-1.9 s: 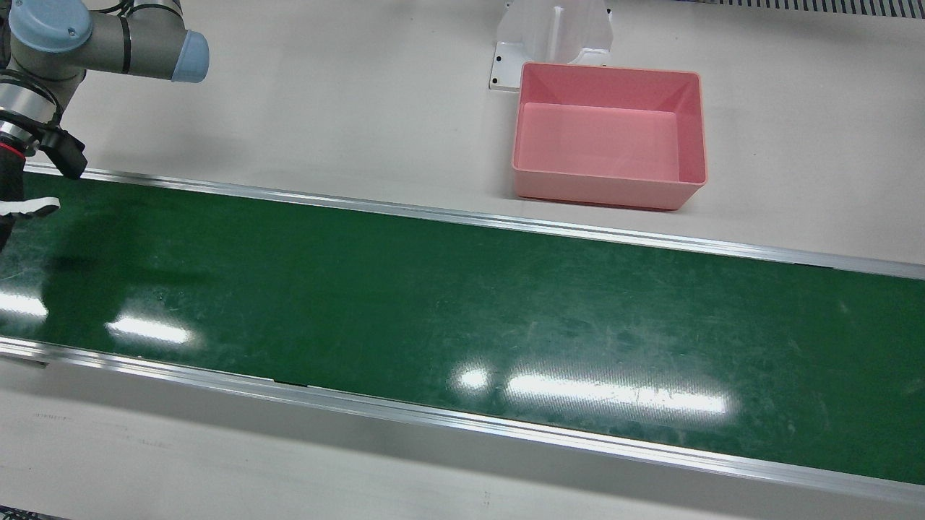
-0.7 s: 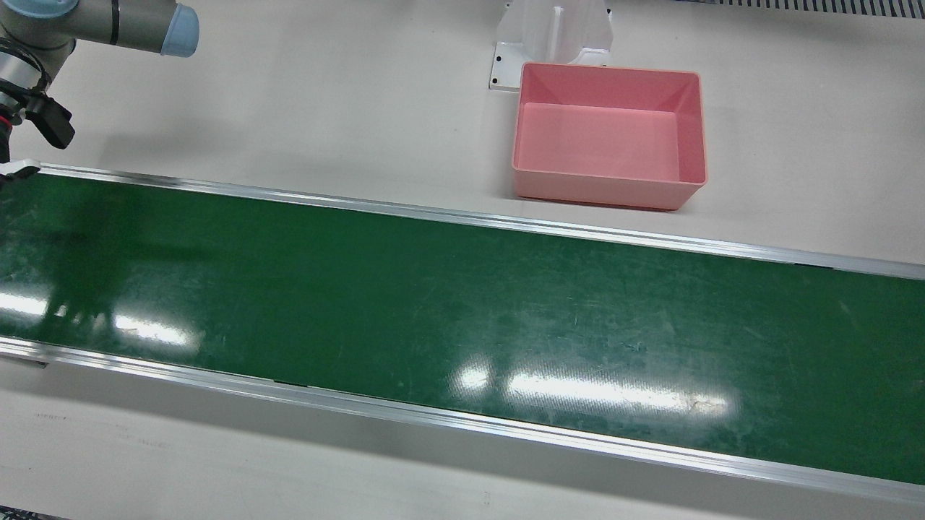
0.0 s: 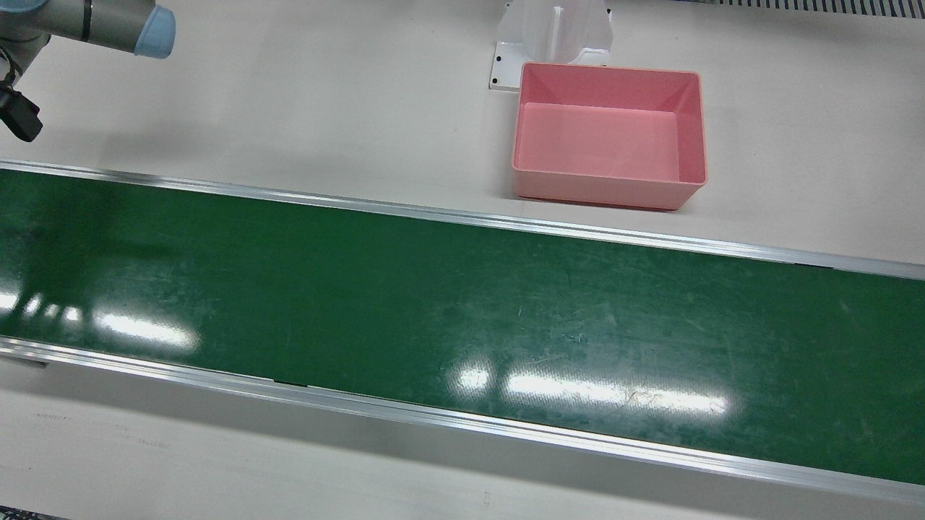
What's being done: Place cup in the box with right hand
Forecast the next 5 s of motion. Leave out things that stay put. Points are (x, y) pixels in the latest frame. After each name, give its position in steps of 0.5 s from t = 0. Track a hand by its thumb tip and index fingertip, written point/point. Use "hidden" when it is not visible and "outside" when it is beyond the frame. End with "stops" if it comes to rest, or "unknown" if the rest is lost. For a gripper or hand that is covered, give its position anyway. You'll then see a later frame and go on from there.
light blue plastic cup: hidden hidden hidden hidden hidden (908, 350) (862, 342) (809, 334) (760, 327) (719, 321) (679, 316)

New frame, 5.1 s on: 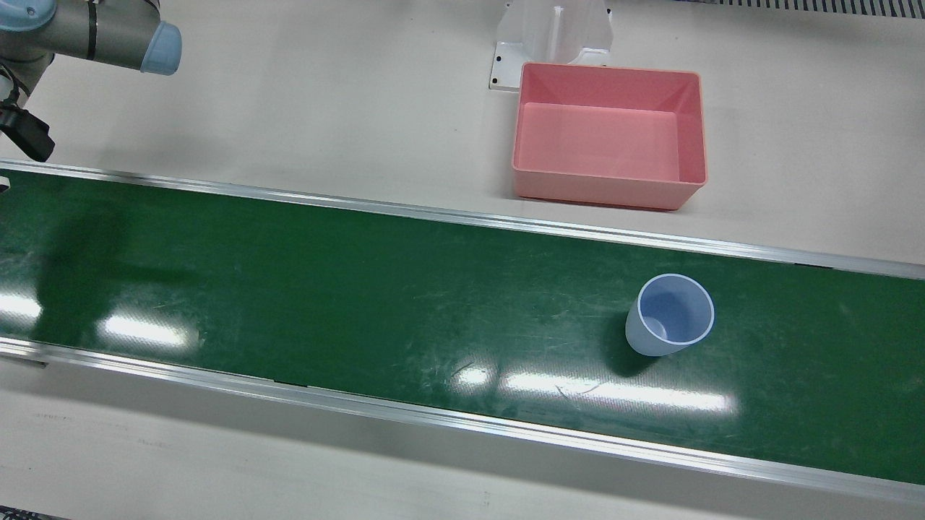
light blue plastic cup: (669, 315) (631, 309) (589, 303) (544, 297) (499, 291) (443, 284) (388, 277) (344, 272) (306, 267) (268, 263) (230, 258)
white five-fingered robot hand: (7, 183)/(0, 289) (41, 190)/(0, 296) (62, 193)/(0, 300) (75, 195)/(0, 302) (87, 196)/(0, 303) (93, 195)/(1, 303) (98, 194)/(2, 302) (105, 194)/(8, 306) (112, 194)/(16, 311) (120, 195)/(25, 317) (127, 194)/(33, 320)

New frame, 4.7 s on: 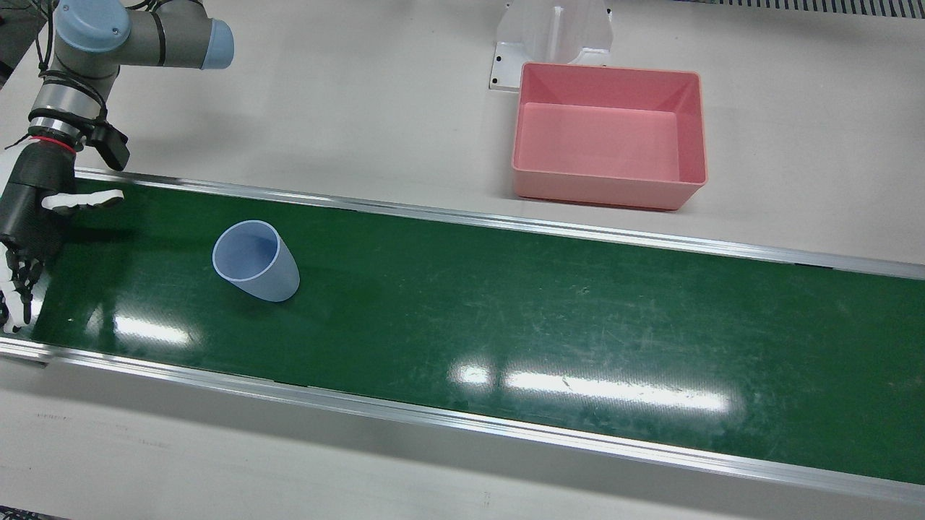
light blue plastic cup: (256, 261) (217, 256) (178, 251) (141, 249) (104, 248) (83, 244) (117, 207) (181, 142) (285, 104) (403, 76) (521, 47)
white five-fingered robot hand: (123, 195)/(27, 319) (129, 193)/(35, 320) (135, 194)/(43, 321) (135, 206)/(51, 321) (136, 219)/(59, 322) (134, 232)/(90, 306) (169, 206)/(152, 255) (234, 143)/(217, 194) (324, 99)/(325, 148) (422, 61)/(450, 109) (520, 23)/(574, 70)

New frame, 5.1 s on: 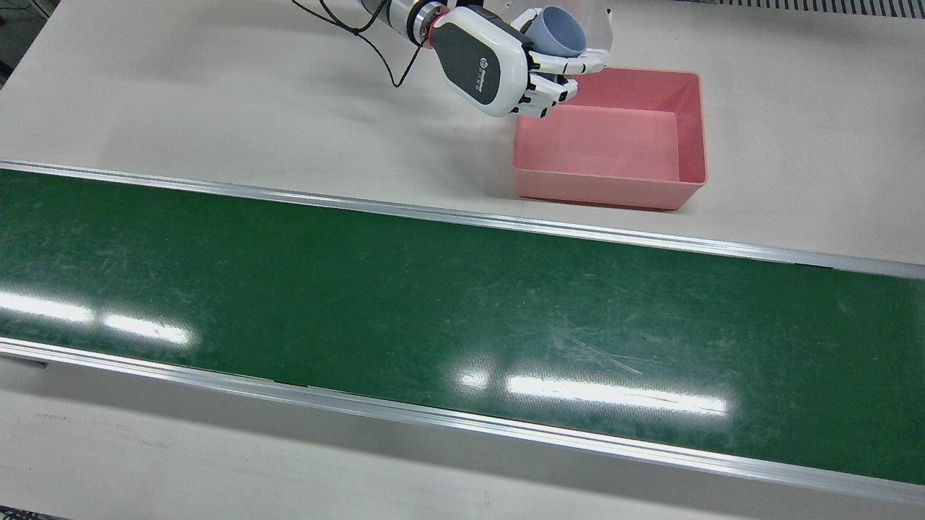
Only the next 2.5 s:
light blue plastic cup: (549, 40) (552, 85) (556, 129) (558, 144) (559, 149) (559, 155)
white five-fingered robot hand: (543, 14)/(604, 61) (555, 18)/(604, 72) (566, 21)/(604, 84) (520, 28)/(541, 94) (402, 74)/(387, 150) (286, 136)/(236, 228)

